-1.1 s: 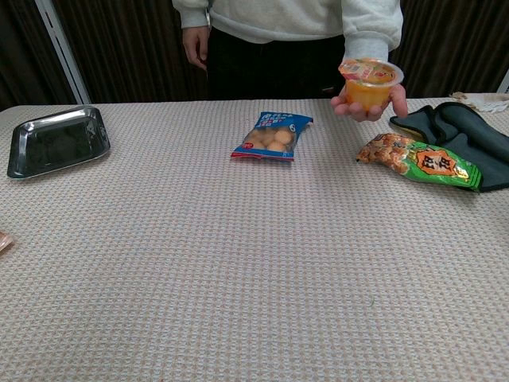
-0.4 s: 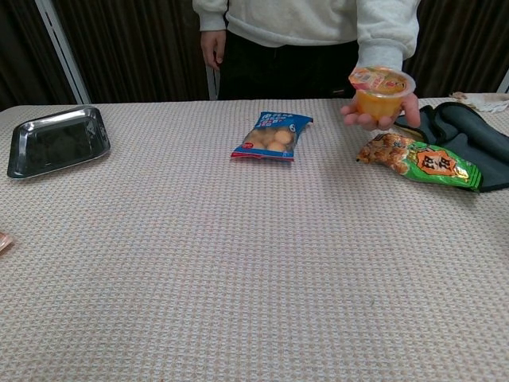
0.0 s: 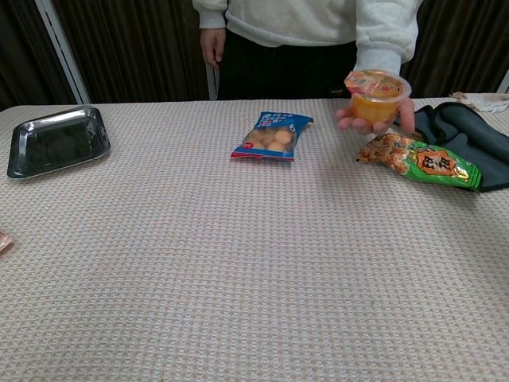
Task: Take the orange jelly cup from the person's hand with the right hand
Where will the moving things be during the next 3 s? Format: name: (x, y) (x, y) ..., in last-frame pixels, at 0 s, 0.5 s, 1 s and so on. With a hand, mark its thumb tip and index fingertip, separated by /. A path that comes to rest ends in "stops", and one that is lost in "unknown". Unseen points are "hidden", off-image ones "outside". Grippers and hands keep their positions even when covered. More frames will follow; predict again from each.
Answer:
orange jelly cup: (377, 96) (376, 99) (374, 99) (373, 102) (370, 94) (391, 66) (463, 120)
right robot hand: outside (432, 97)/(414, 30) (375, 117)/(359, 59) (368, 119)/(354, 71) (359, 105)/(358, 76) (378, 77)/(395, 56) (459, 135)/(475, 107)
human hand on the right: (409, 131)/(379, 131) (407, 136)/(376, 135) (407, 138)/(374, 136) (405, 139)/(370, 142) (406, 140)/(364, 148) (407, 138)/(354, 147) (405, 137)/(349, 149)

